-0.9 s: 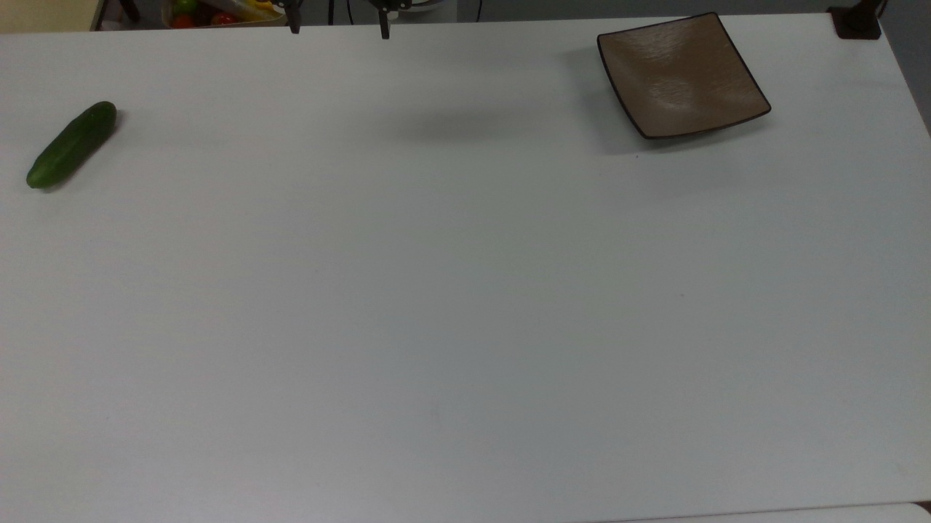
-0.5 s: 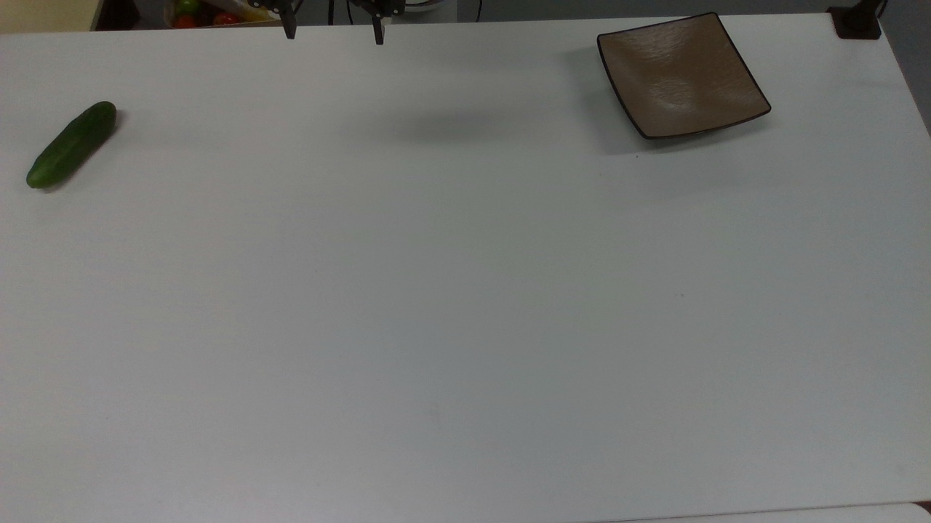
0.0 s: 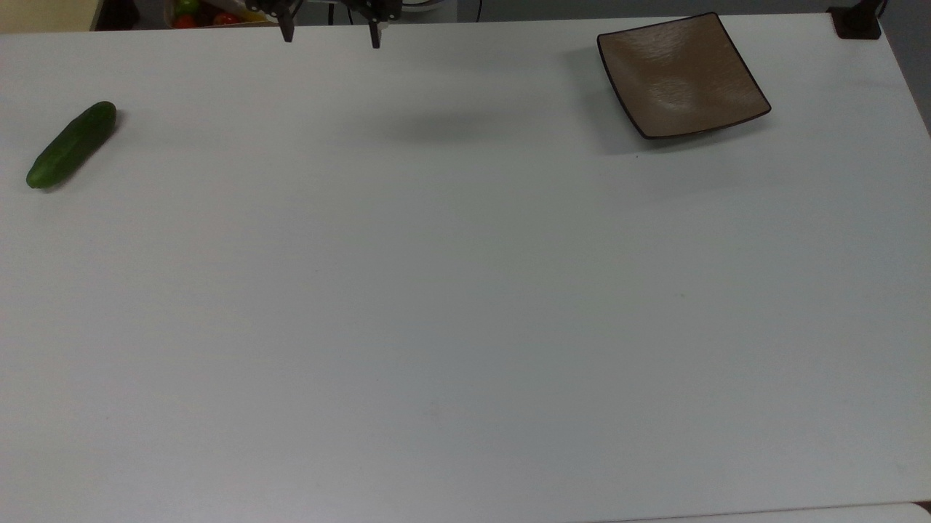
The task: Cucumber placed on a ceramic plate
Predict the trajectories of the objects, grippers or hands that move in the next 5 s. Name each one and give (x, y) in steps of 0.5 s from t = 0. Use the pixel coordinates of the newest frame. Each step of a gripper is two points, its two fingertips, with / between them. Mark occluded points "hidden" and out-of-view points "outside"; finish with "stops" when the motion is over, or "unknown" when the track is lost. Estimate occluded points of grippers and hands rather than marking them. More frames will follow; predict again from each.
green cucumber: (73, 145) (73, 145) (73, 145) (73, 145) (73, 145) (64, 144) (47, 142) (108, 134) (244, 116) (400, 104) (557, 80)
black two-finger gripper: (288, 41)/(375, 48) (147, 45)/(228, 67) (69, 82)/(133, 112) (41, 123)/(98, 152) (50, 144)/(87, 165) (43, 145)/(73, 162) (27, 144)/(58, 160) (86, 135)/(118, 152) (222, 121)/(257, 136) (380, 117)/(417, 124) (537, 98)/(577, 99)

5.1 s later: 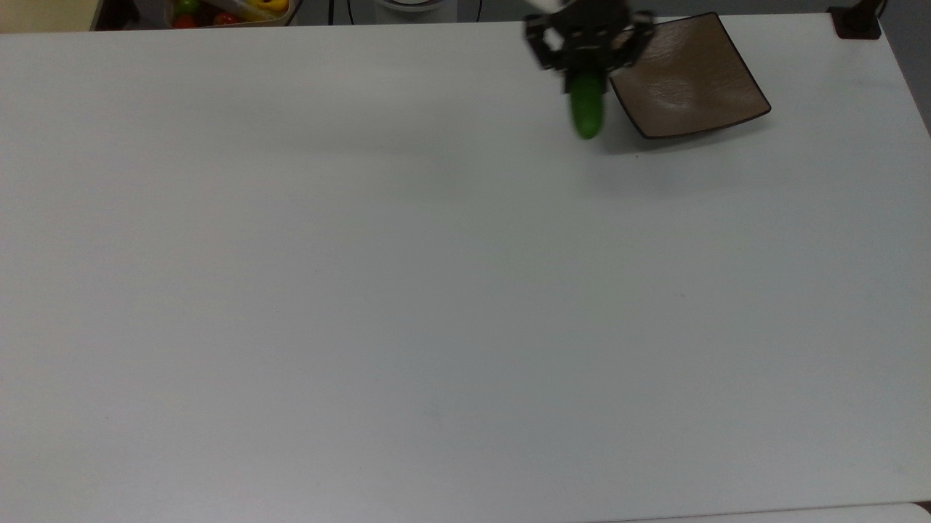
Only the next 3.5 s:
green cucumber: (586, 73) (672, 42) (697, 54) (686, 81) stops
black two-finger gripper: (566, 92)/(607, 92) (656, 59)/(694, 52) (681, 70)/(716, 61) (667, 91)/(717, 84) (664, 85)/(722, 79) (537, 82)/(612, 84) (418, 62)/(501, 73) (343, 45)/(428, 57)

